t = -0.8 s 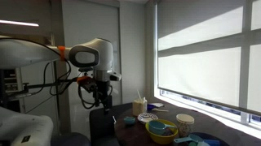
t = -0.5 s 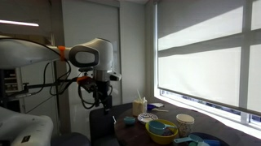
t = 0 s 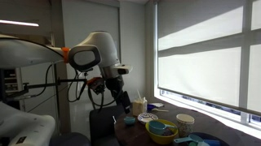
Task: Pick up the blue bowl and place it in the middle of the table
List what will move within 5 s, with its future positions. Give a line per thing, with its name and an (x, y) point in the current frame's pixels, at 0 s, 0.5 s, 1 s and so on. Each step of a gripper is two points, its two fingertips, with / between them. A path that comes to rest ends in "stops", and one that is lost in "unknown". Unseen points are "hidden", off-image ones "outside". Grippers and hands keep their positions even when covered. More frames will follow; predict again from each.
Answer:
dark blue bowl: (208, 144) (208, 144) (208, 144) hidden hidden hidden (208, 144) (208, 144) (208, 144) (209, 143) (214, 141)
gripper: (128, 113)/(120, 106) (142, 121)/(134, 110) (154, 124)/(147, 111) outside/(180, 126) outside/(205, 139) outside/(208, 144) outside outside outside outside outside

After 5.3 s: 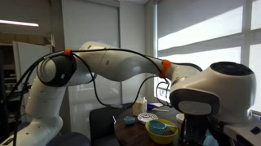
dark blue bowl: (217, 140) (209, 116) (194, 101) (183, 97) (179, 95) (173, 97) (170, 103) (170, 109) (169, 113) (167, 115) (167, 115)
gripper: outside (224, 130)/(223, 128) (193, 98)/(192, 97) (193, 100)/(193, 99) (188, 96)/(188, 96) (178, 99)/(177, 98) (177, 102)/(177, 102) (177, 113)/(176, 112) (177, 114)/(177, 114) (177, 115)/(176, 115) (177, 117)/(174, 115)

